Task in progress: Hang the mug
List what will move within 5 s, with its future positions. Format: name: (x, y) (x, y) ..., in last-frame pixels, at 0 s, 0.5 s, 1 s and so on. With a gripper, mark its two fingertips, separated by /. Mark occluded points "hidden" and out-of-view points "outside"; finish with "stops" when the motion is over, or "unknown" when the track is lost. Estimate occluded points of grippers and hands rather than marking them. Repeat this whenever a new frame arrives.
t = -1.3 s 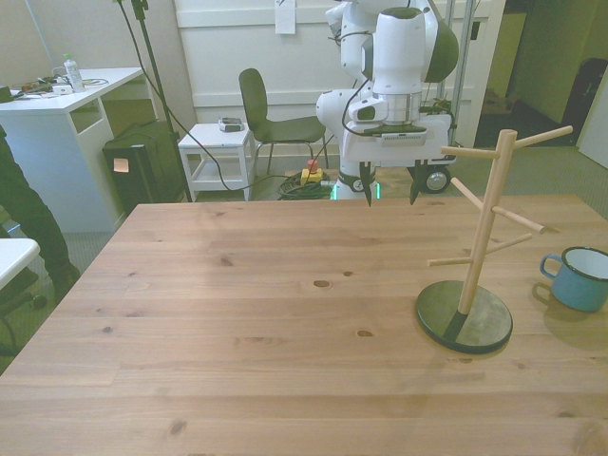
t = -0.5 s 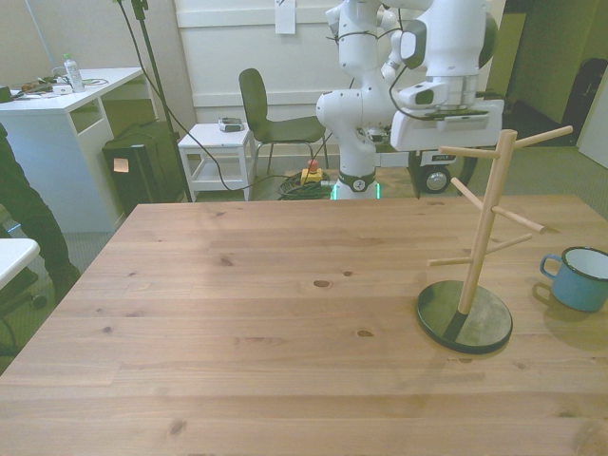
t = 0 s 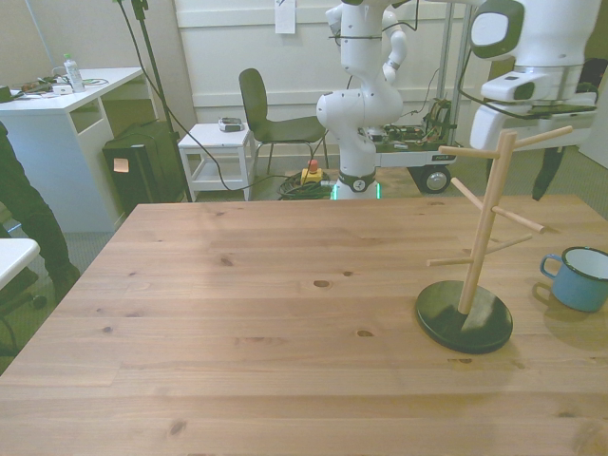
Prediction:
blue enamel mug: (579, 278) (579, 278) (579, 278) (579, 278) (579, 278) (580, 279) (583, 279) (590, 278) (581, 272) (582, 251) (598, 206)
robot gripper: (488, 198)/(536, 199) (521, 218)/(560, 220) (554, 239)/(584, 240) (586, 260)/(606, 260) (598, 271)/(606, 271) (602, 277)/(606, 277) (605, 279)/(606, 281) (606, 276)/(606, 278) (597, 269)/(603, 272) (596, 246)/(602, 249) (606, 198)/(606, 200)

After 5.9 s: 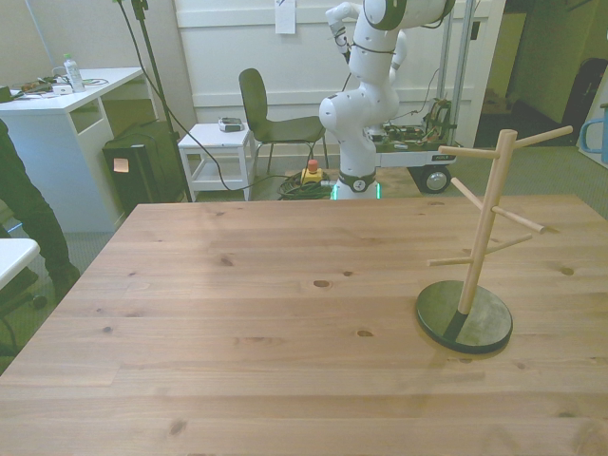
blue enamel mug: (606, 136) (605, 124) (601, 113) (596, 112) (591, 113) (586, 116) (581, 123) (572, 130) (570, 143) (571, 148) (559, 157)
robot gripper: outside outside (606, 97)/(606, 99) (606, 98)/(606, 100) (606, 100)/(606, 101) (606, 102)/(606, 104) (606, 109)/(606, 111) (602, 115)/(606, 117) (600, 129)/(606, 131) (601, 135)/(606, 137) (596, 139)/(606, 140)

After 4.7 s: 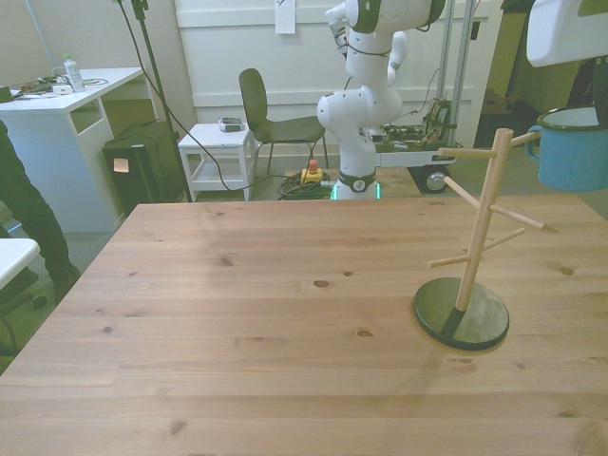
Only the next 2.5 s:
blue enamel mug: (571, 149) (551, 163) (534, 174) stops
robot gripper: (601, 136)/(606, 138) (592, 141)/(606, 142) (586, 141)/(606, 142) (591, 127)/(606, 129) (569, 130)/(597, 129) (493, 128)/(544, 125)

